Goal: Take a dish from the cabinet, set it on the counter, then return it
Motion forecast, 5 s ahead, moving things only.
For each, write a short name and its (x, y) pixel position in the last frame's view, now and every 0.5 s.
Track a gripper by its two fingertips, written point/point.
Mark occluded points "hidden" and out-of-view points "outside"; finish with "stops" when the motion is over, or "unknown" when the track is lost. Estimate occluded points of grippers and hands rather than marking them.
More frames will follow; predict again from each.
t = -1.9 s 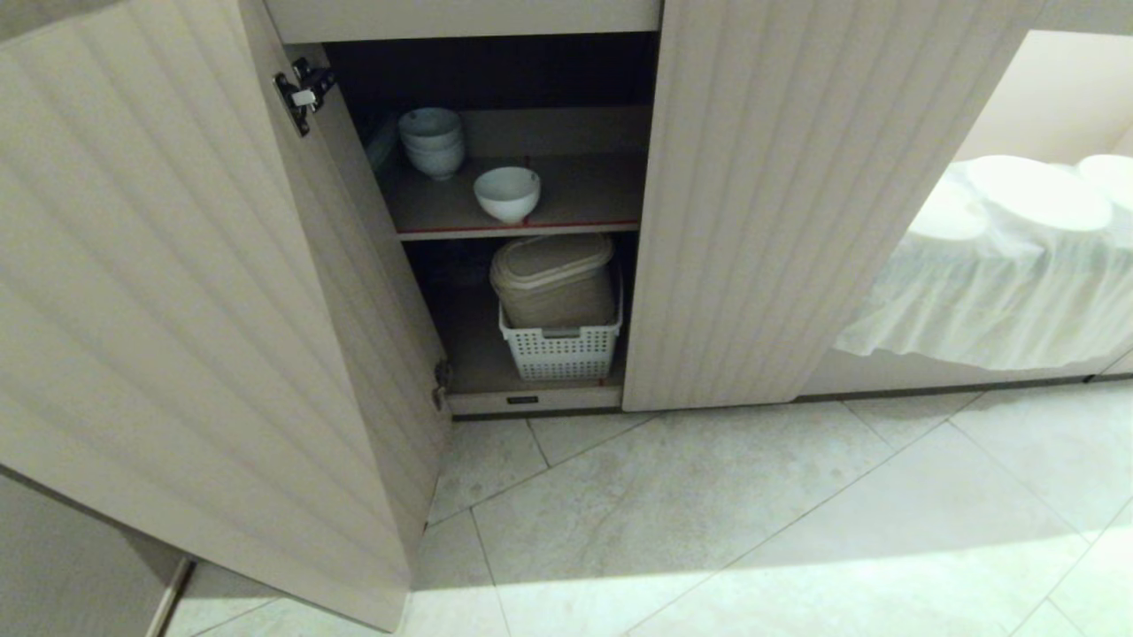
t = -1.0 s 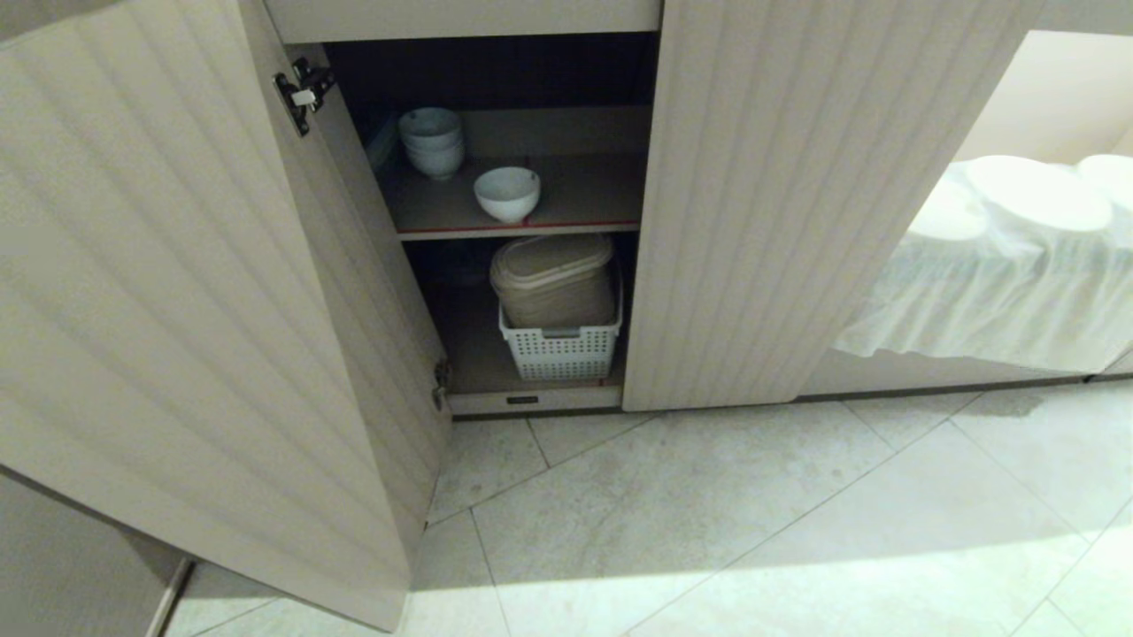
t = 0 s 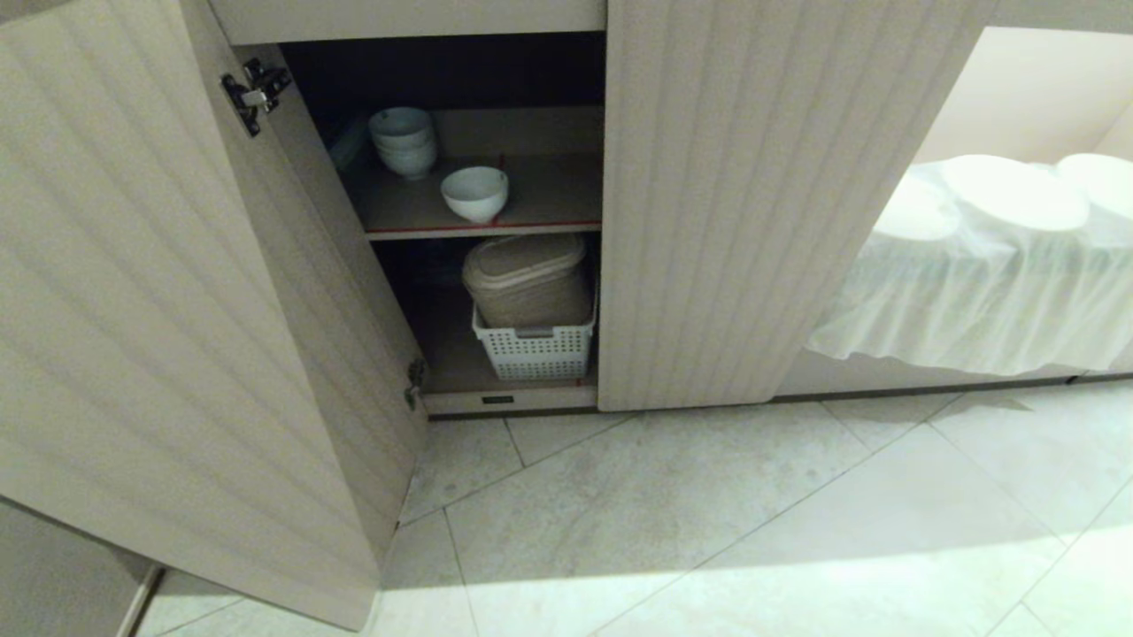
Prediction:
white bowl: (475, 193) (417, 194) (377, 195) (380, 193) (382, 193) (382, 193) (370, 214) (347, 252) (320, 295) (307, 317) (295, 336)

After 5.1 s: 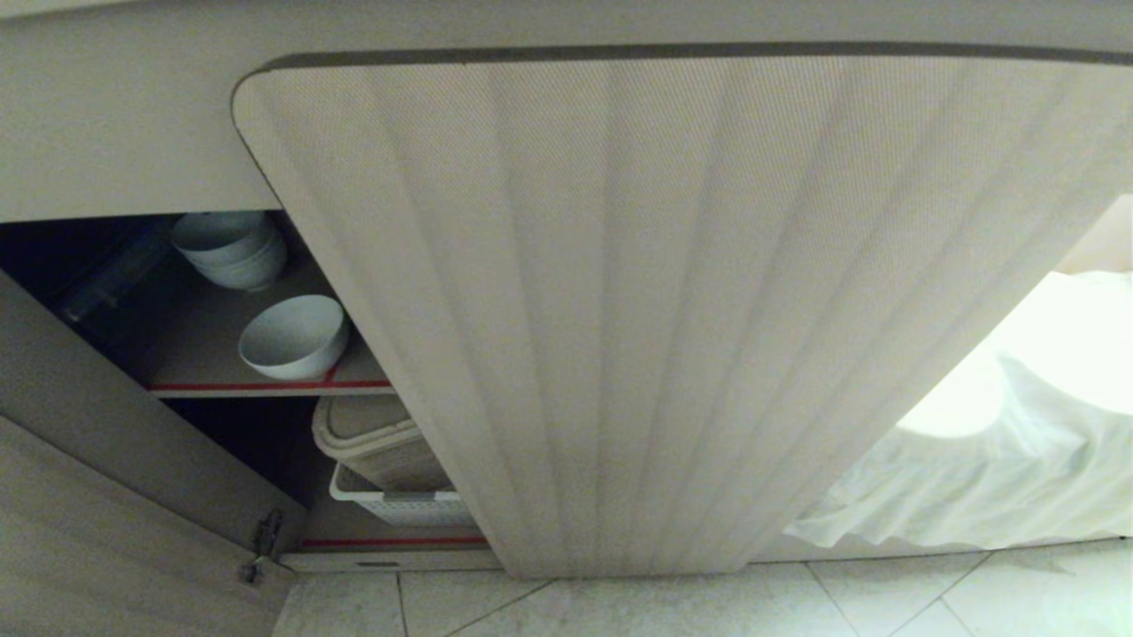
robot's left gripper: outside outside outside outside outside (130, 549)/(134, 548) (170, 510)/(174, 509) (213, 453)/(216, 452) (226, 417)/(229, 415) (217, 410)/(220, 408) (214, 395)/(217, 393)

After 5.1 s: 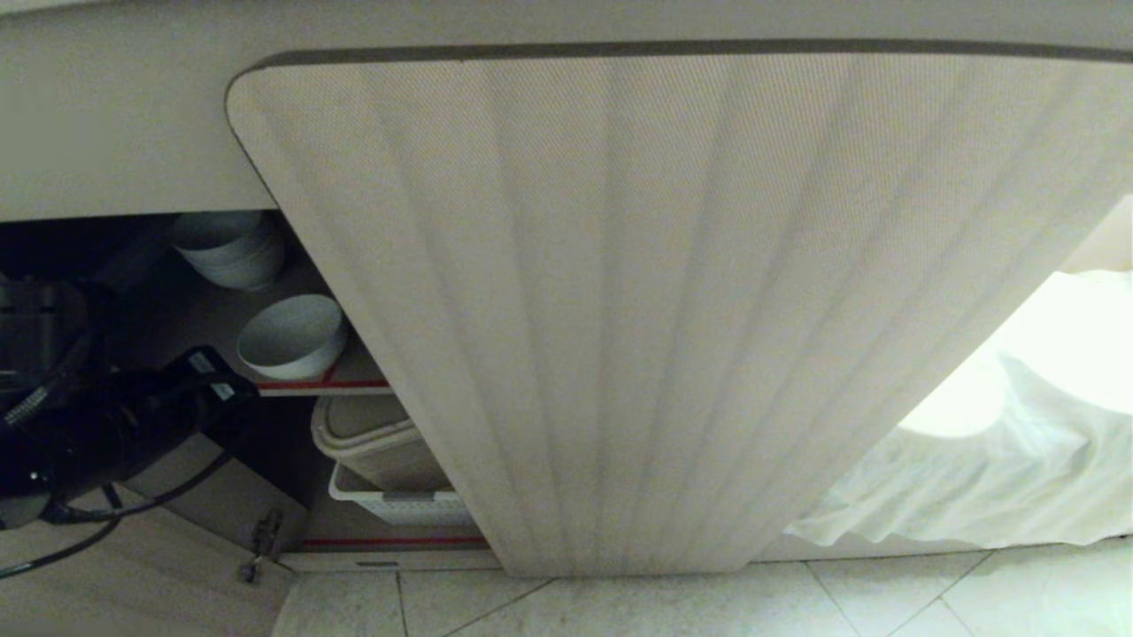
robot's left gripper: (211, 391)/(214, 389) (198, 393)/(214, 382) (168, 407)/(237, 359) (155, 399)/(242, 337) (149, 421)/(245, 354) (166, 442)/(257, 370) (183, 447)/(270, 372) (194, 430)/(278, 358) (186, 428)/(270, 357) (187, 432)/(271, 361) (198, 428)/(281, 358)

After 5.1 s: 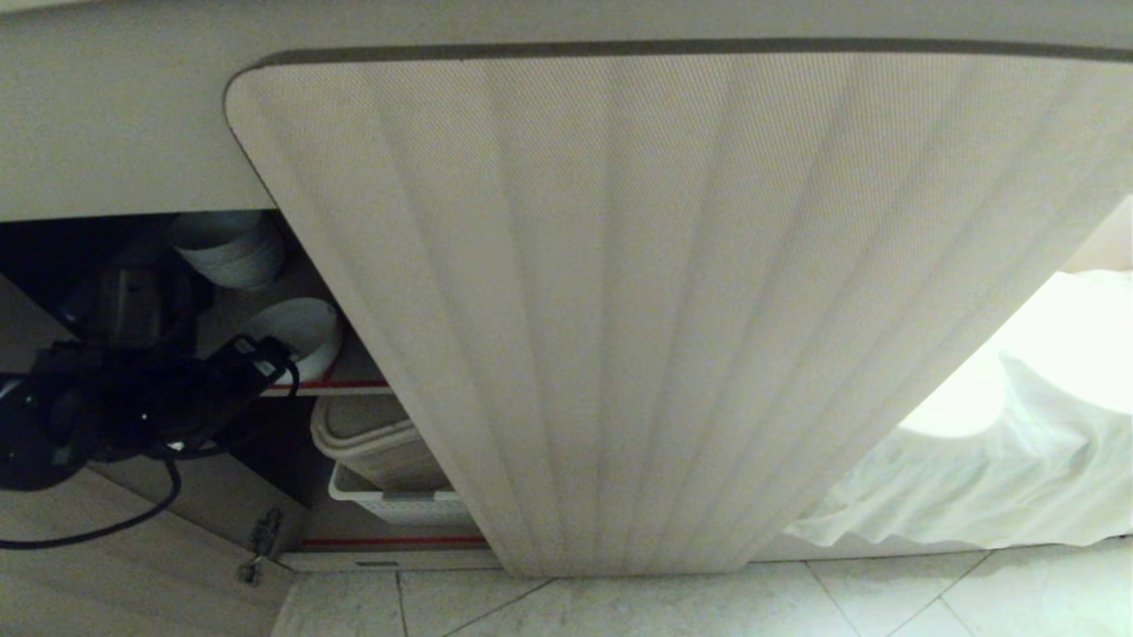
robot's left gripper: (202, 421)/(284, 353) (212, 408)/(291, 342) (212, 400)/(290, 333) (209, 394)/(285, 328) (217, 390)/(291, 326) (223, 392)/(296, 329) (224, 395)/(299, 333) stops

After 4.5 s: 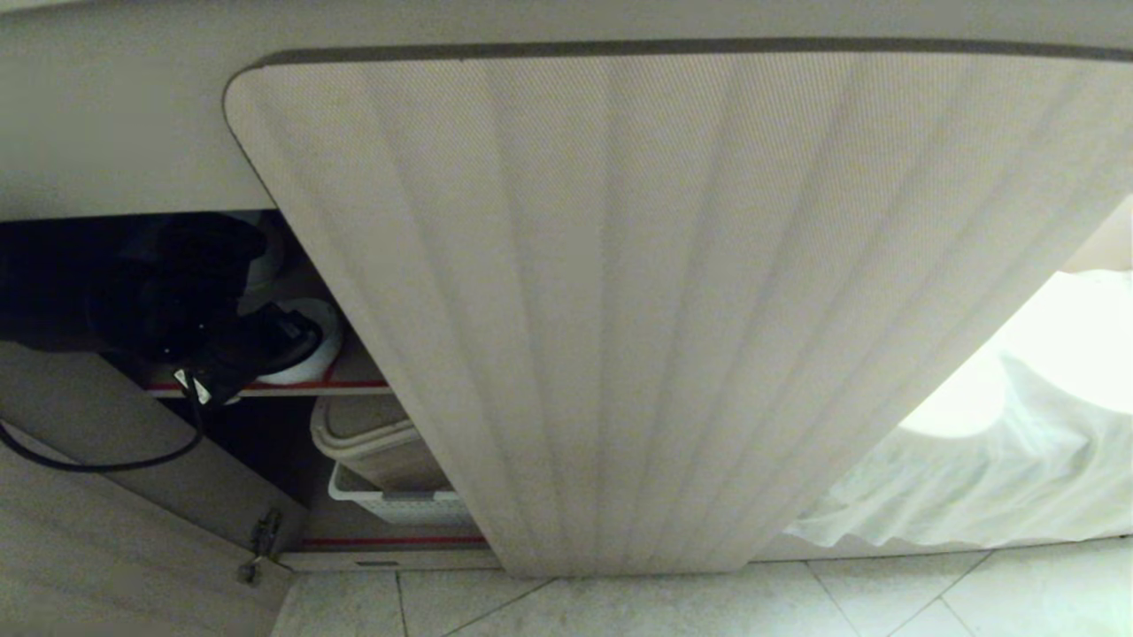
white bowl: (290, 341) (297, 337) (304, 332) (307, 331) (304, 337) (299, 350) (296, 372) (289, 403) (270, 432) (256, 478) (247, 533)
robot's left gripper: (221, 396)/(302, 337) (224, 401)/(303, 339) (242, 381)/(287, 345) (260, 362)/(266, 357) (255, 371)/(261, 366) (249, 387)/(255, 382) (250, 405)/(256, 400) (230, 433)/(237, 427) (206, 457)/(214, 451) (186, 521)/(195, 514) (173, 574)/(183, 567)

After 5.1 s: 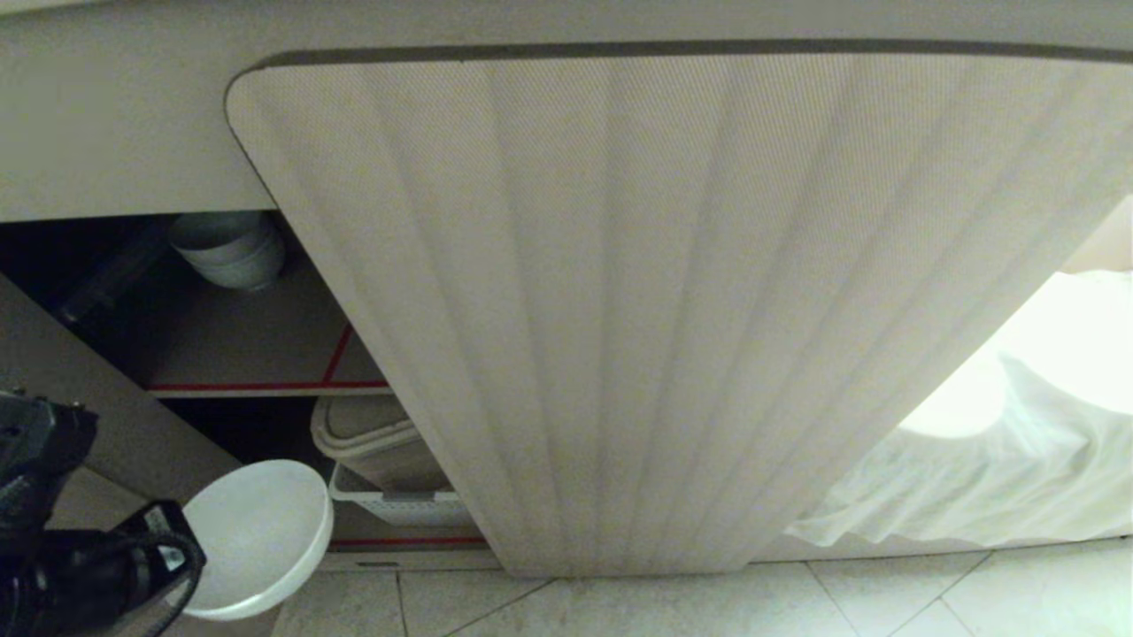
white bowl: (246, 540) (230, 584) (220, 618) (221, 628) (229, 627) (233, 626) (237, 626) (240, 626) (242, 625) (250, 618) (259, 610)
robot's left gripper: (171, 581)/(181, 574) (146, 635)/(157, 628) outside outside outside outside outside outside outside outside outside

